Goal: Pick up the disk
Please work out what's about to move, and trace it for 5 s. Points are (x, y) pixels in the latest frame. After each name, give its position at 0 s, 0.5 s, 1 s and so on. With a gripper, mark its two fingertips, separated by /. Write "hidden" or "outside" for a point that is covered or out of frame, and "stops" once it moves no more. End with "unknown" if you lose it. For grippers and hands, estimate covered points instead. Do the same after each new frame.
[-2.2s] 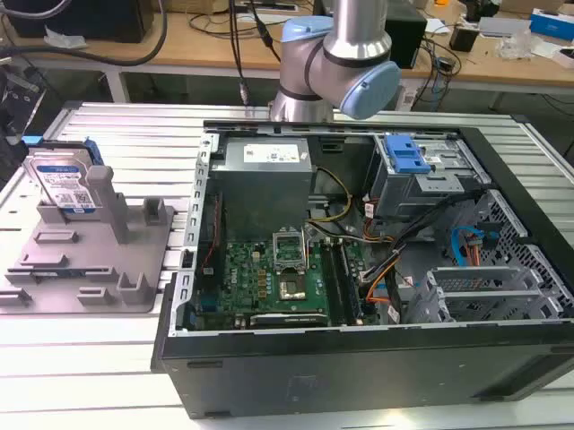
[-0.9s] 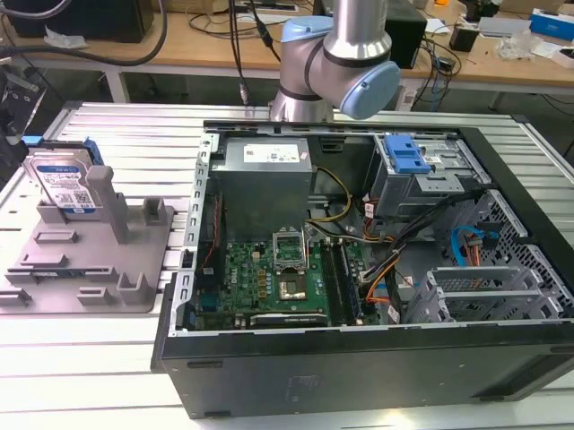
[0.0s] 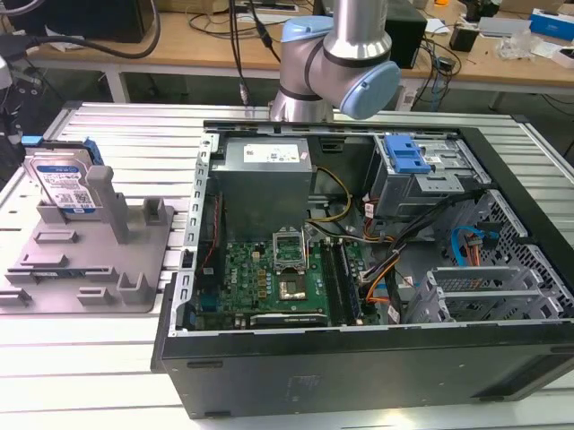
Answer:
robot gripper: (22, 161)/(23, 145) (26, 160)/(27, 144) (30, 159)/(30, 143) (33, 158)/(34, 142) (36, 158)/(37, 141) (35, 157)/(35, 140) (33, 157)/(34, 140) (32, 157)/(33, 140) (31, 156)/(32, 139) (29, 153)/(33, 137) (28, 150)/(34, 135)

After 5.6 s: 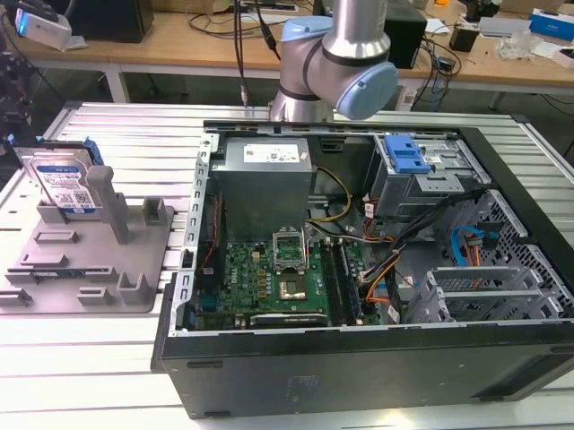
robot gripper: (26, 147)/(35, 133) (24, 142)/(34, 128) (22, 137)/(32, 124) (20, 134)/(31, 120) (19, 134)/(30, 121) (18, 135)/(29, 121) (17, 136)/(29, 122) (18, 138)/(30, 125) (20, 142)/(31, 128) (22, 147)/(33, 133) (25, 152)/(36, 137)

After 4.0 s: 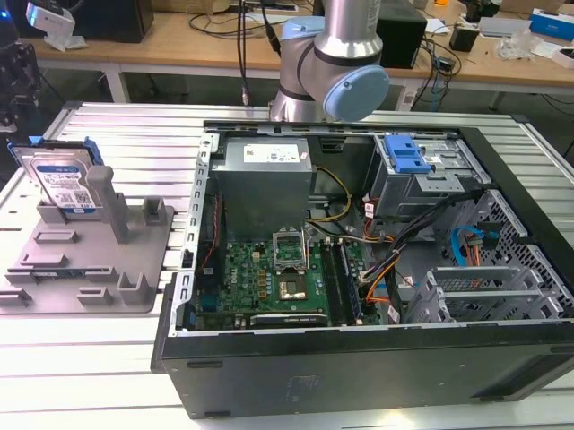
robot gripper: (20, 142)/(31, 128) (22, 147)/(33, 133) (25, 152)/(36, 137) (27, 156)/(38, 141) (29, 158)/(39, 143) (30, 161)/(40, 145) (31, 163)/(41, 147) (33, 165)/(43, 149) (34, 167)/(44, 150) stops

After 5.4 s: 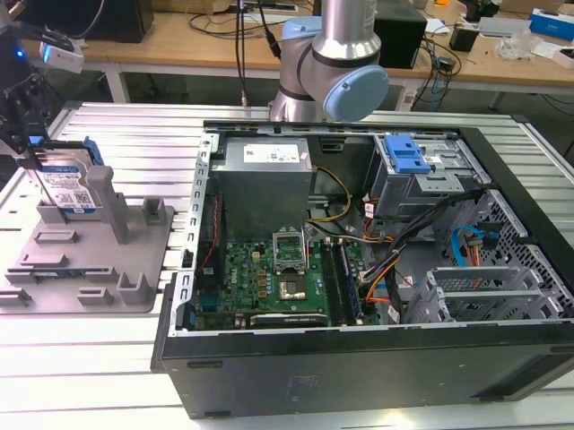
hard disk in blue caddy: (65, 178) (65, 178) (65, 178) (65, 178) (64, 177) (62, 172) (60, 168) (55, 157) (47, 141) (38, 123) (29, 104)
robot gripper: (36, 169)/(46, 153) (38, 169)/(45, 155) (39, 169)/(44, 158) (39, 169)/(44, 158) (38, 167)/(43, 156) (35, 163)/(41, 151) (33, 158)/(39, 146) (26, 144)/(32, 133) (15, 125)/(21, 114) (6, 104)/(11, 93) (0, 81)/(0, 70)

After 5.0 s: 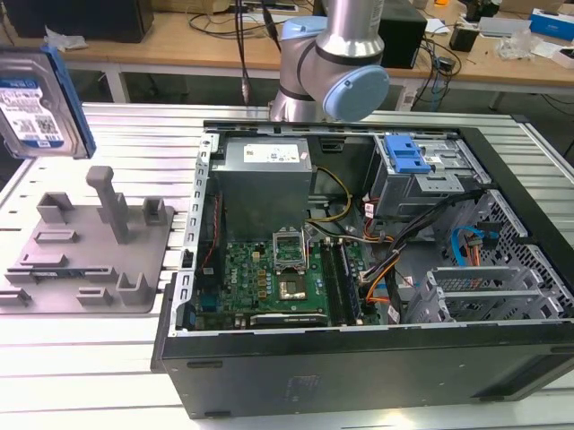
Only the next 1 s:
hard disk in blue caddy: (29, 104) (18, 83) (12, 70)

